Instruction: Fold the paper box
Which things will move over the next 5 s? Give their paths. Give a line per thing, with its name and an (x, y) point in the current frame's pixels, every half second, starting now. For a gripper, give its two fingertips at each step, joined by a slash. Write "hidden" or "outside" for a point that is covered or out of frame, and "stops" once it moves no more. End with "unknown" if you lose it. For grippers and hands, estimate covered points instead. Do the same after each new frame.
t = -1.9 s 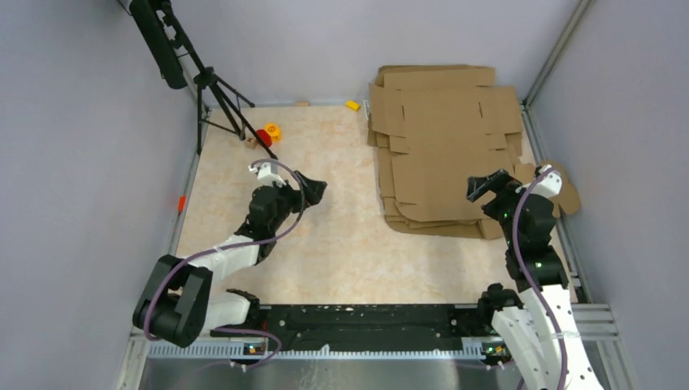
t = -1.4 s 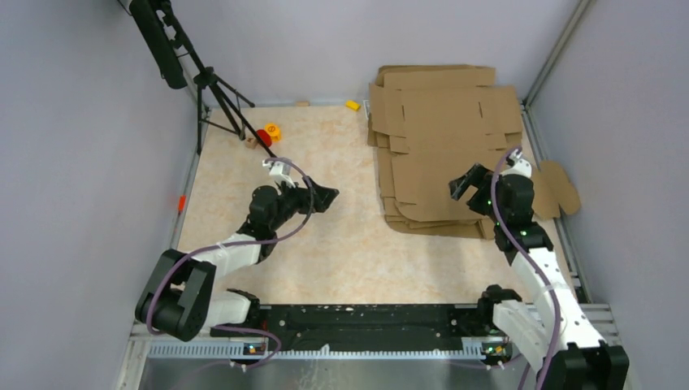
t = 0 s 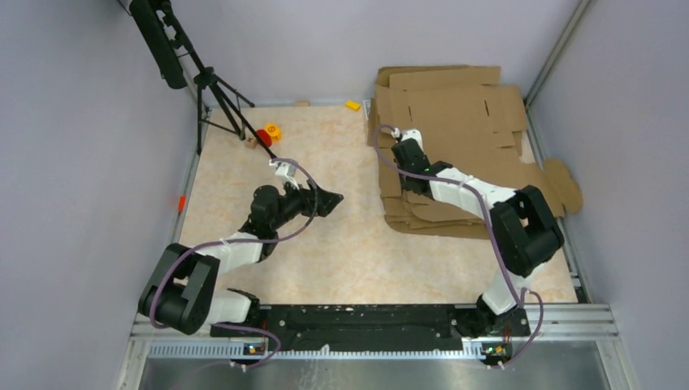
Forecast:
flat brown cardboard box blank: (454, 147) (454, 147) (456, 147) (463, 148) (467, 149) (467, 149) (467, 149) (460, 150) (438, 155) (416, 160) (395, 172)
robot's left gripper: (324, 193)/(342, 195) (325, 192)/(343, 194) (325, 192)/(343, 195) (325, 192)/(343, 195) (326, 191)/(343, 194) (326, 191)/(344, 194) (326, 192)/(344, 194) (326, 192)/(344, 194) (326, 192)/(344, 194) (323, 190)/(340, 192) (305, 207)/(323, 203)
robot's right gripper: (410, 179)/(413, 179) (401, 175)/(425, 170) (407, 172)/(425, 167) (421, 164)/(428, 163) (425, 166)/(438, 163) (420, 173)/(438, 169) (419, 180)/(440, 175) (426, 183)/(439, 179) (439, 175)/(439, 175) (394, 184)/(394, 184) (336, 219)/(344, 217)

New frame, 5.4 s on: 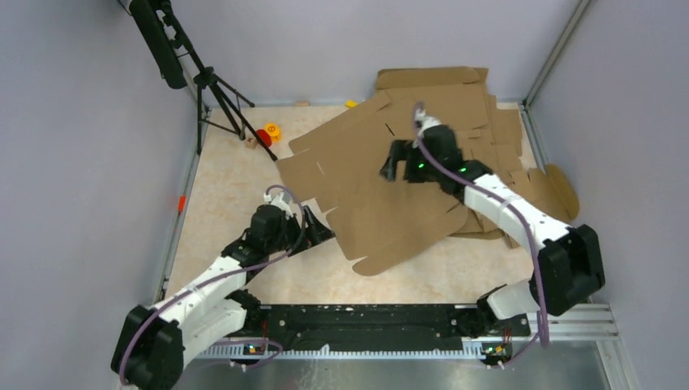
flat brown cardboard box blank: (376, 183) (376, 183) (373, 183) (371, 184) (371, 185) (371, 186) (371, 194) (370, 201) (371, 223) stops
robot's left gripper: (313, 243)/(333, 233) (331, 239)/(349, 228) (333, 237)/(348, 227) (333, 231)/(343, 225) (315, 221)/(328, 213) (275, 207)/(292, 191) (296, 188)/(297, 187) (293, 195)/(293, 195) (296, 221)/(296, 221) (296, 222)/(296, 222) (301, 216)/(301, 216)
robot's right gripper: (381, 172)/(407, 172) (425, 171)/(451, 178) (428, 180)/(435, 181) (424, 189)/(431, 189) (427, 193)/(429, 193) (428, 193)/(431, 193) (429, 194)/(432, 194) (419, 179)/(445, 179) (420, 161)/(445, 168) (417, 167)/(437, 172) (423, 166)/(424, 166)

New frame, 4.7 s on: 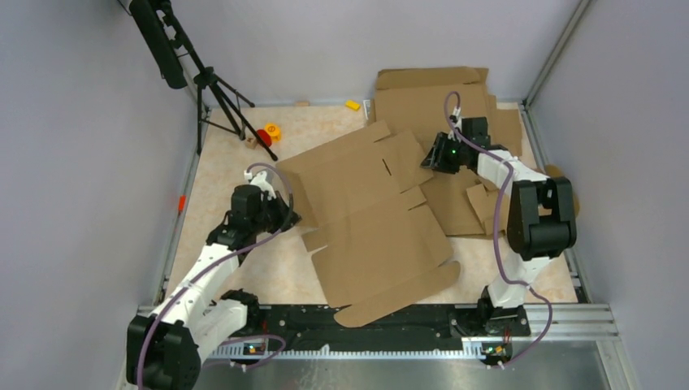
flat brown cardboard box blank: (367, 223) (380, 218) (398, 212) (392, 214) (385, 215) (385, 215) (386, 215) (392, 214) (406, 217) (409, 221) (410, 222)
robot's left gripper: (300, 217)/(300, 217) (303, 218)/(303, 218) (325, 230)/(325, 230) (354, 255)/(371, 254) (311, 198)/(332, 193) (291, 193)/(313, 185) (307, 191)/(323, 183) (317, 187)/(318, 186) (327, 194)/(327, 194) (329, 203)/(329, 203) (333, 204)/(333, 204)
robot's right gripper: (421, 166)/(429, 168) (424, 155)/(424, 155) (399, 124)/(399, 124) (383, 130)/(389, 130) (380, 164)/(392, 163) (377, 216)/(385, 216) (382, 216)/(389, 216) (382, 216)/(389, 217) (361, 164)/(378, 161) (353, 137)/(356, 138) (342, 142)/(342, 142)

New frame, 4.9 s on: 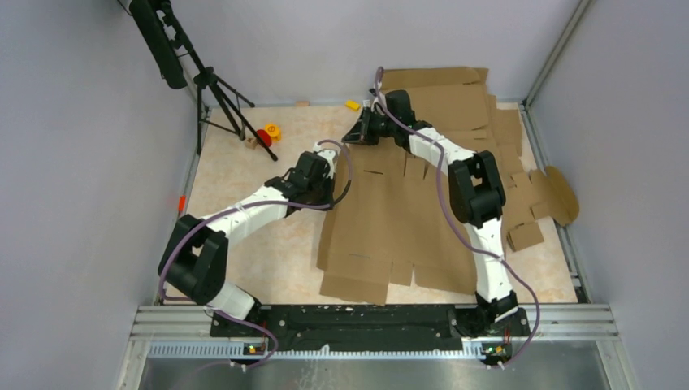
robot's left gripper: (333, 204)/(333, 204) (335, 208)/(335, 208) (346, 208)/(349, 208) (343, 200)/(360, 199) (340, 191)/(358, 186) (343, 184)/(346, 183) (341, 184)/(341, 184) stops
robot's right gripper: (342, 141)/(342, 141) (354, 174)/(354, 174) (356, 175)/(356, 175) (355, 177)/(355, 177) (353, 180)/(353, 180) (352, 179)/(352, 179) (349, 208)/(361, 203) (329, 265)/(346, 242) (330, 276)/(346, 249) (341, 251)/(351, 237) (328, 245)/(341, 233)

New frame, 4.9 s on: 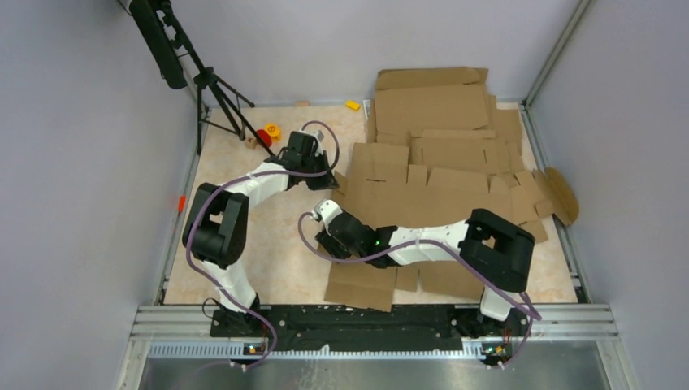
flat brown cardboard box blank: (415, 228) (410, 229) (411, 225) (411, 224) (410, 224) (410, 224) (401, 223) (390, 222) (385, 224) (385, 228) (383, 230)
robot's left gripper: (338, 185)/(338, 185) (335, 187)/(335, 187) (333, 192)/(333, 192) (331, 188)/(332, 188) (330, 187)/(331, 187) (330, 188)/(331, 188) (329, 189)/(330, 189) (329, 190)/(330, 190) (328, 196)/(337, 195) (324, 206)/(334, 204) (323, 207)/(332, 205)
robot's right gripper: (329, 246)/(341, 233) (330, 243)/(344, 231) (344, 249)/(358, 239) (386, 214)/(409, 209) (464, 187)/(491, 204) (484, 198)/(509, 218) (459, 194)/(478, 211) (433, 201)/(450, 212) (427, 208)/(446, 216) (427, 211)/(449, 216) (422, 207)/(451, 209)

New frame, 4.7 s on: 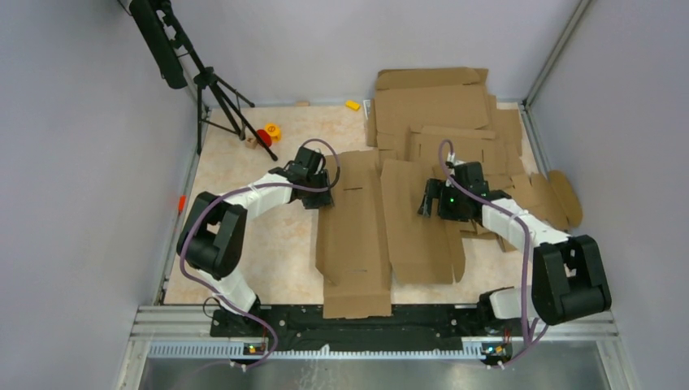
flat brown cardboard box blank: (384, 229) (382, 231) (377, 232) (373, 233) (370, 232) (367, 232) (368, 232) (377, 229) stops
robot's left gripper: (324, 206)/(333, 204) (322, 207)/(332, 206) (322, 207)/(332, 206) (321, 208)/(331, 206) (321, 207)/(331, 205) (321, 204)/(331, 202) (320, 206)/(321, 206) (317, 195)/(317, 195) (315, 196)/(315, 196) (314, 200)/(323, 201) (316, 201)/(323, 201)
robot's right gripper: (419, 212)/(443, 215) (412, 208)/(441, 205) (401, 213)/(430, 210) (392, 212)/(420, 212) (386, 215)/(415, 213) (380, 217)/(409, 216) (381, 216)/(411, 218) (392, 206)/(419, 205) (369, 168)/(389, 161) (358, 169)/(373, 163) (356, 178)/(362, 176)

